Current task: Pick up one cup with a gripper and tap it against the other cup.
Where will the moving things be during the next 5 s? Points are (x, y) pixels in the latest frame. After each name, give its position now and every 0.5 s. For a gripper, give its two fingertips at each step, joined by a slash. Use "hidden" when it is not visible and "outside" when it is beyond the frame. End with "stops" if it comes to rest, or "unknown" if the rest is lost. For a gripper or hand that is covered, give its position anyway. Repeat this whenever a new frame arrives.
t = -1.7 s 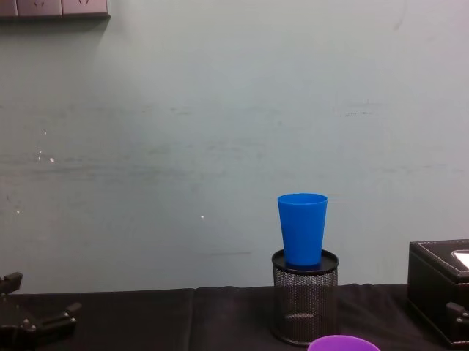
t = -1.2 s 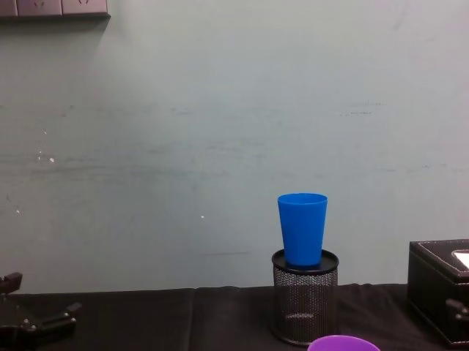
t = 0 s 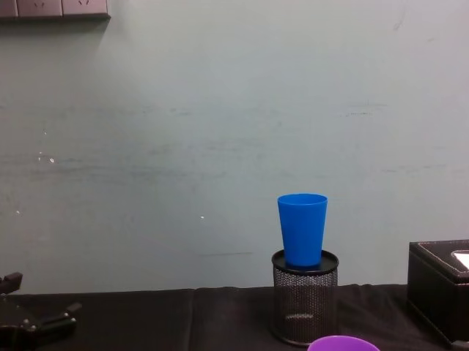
purple plastic cup: (343, 350) (343, 350) (343, 350) (343, 350) (343, 350) (343, 350) (343, 350) (344, 350) (344, 350) (352, 350) (352, 322)
robot's right gripper: outside outside outside outside outside outside/(349, 348) outside/(349, 343) outside/(348, 343) outside/(343, 347) outside/(349, 336) (321, 310)/(352, 284)

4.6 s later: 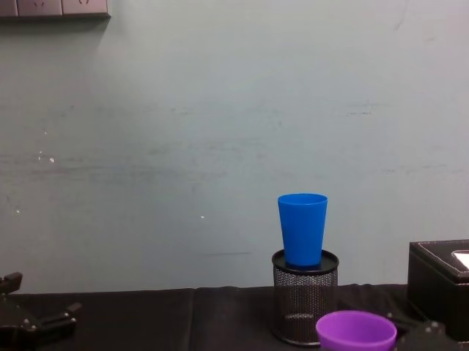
purple plastic cup: (354, 350) (351, 314) (349, 287) (346, 274) (345, 268) (345, 268) (345, 268) (345, 268) (341, 270) (332, 274) (313, 258)
robot's right gripper: outside/(353, 327) (319, 301)/(351, 275) (311, 263)/(343, 240) (309, 250)/(342, 229) (309, 251)/(342, 229) (309, 251)/(342, 229) (309, 251)/(342, 229) (309, 251)/(342, 229) (309, 251)/(342, 229) (300, 257)/(332, 235) (280, 241)/(314, 226)

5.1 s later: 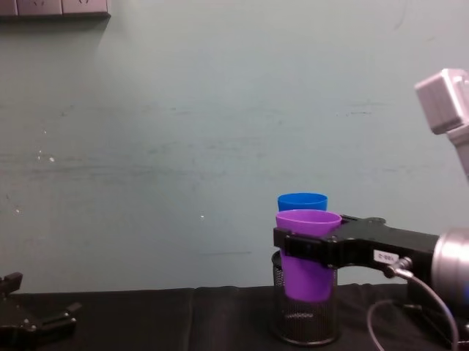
purple plastic cup: (309, 254) (306, 245) (307, 238) (306, 232) (305, 227) (303, 223) stops
robot's right gripper: (277, 237)/(311, 223) (277, 228)/(310, 216) (278, 222)/(311, 211) (277, 211)/(310, 200) (277, 208)/(310, 199) (278, 206)/(310, 198) stops

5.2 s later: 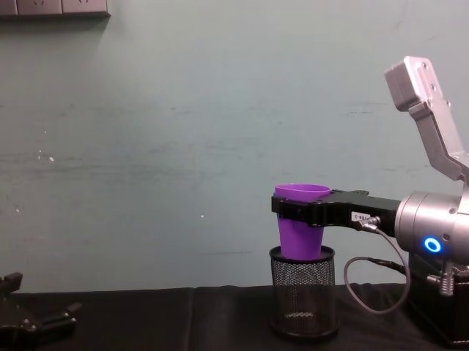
purple plastic cup: (302, 221) (302, 221) (302, 221) (302, 221) (306, 227) (311, 234) (316, 242) (335, 282) (355, 326) (357, 350) (355, 350)
robot's right gripper: (275, 204)/(308, 196) (275, 204)/(308, 196) (275, 204)/(308, 196) (275, 204)/(308, 196) (275, 204)/(308, 196) (278, 210)/(311, 200) (284, 220)/(317, 209) (305, 264)/(338, 247) (321, 309)/(355, 286) outside/(358, 325) outside/(356, 336)

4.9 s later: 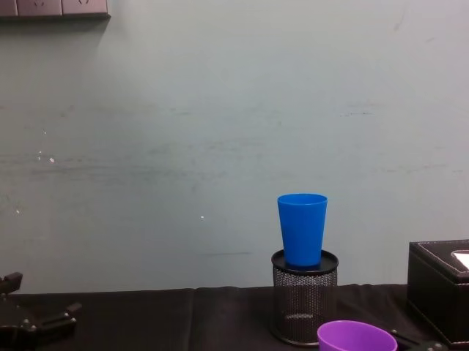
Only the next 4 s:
robot's right gripper: outside/(356, 336) outside/(362, 332) outside/(363, 327) (338, 277)/(392, 256) (411, 289)/outside stops

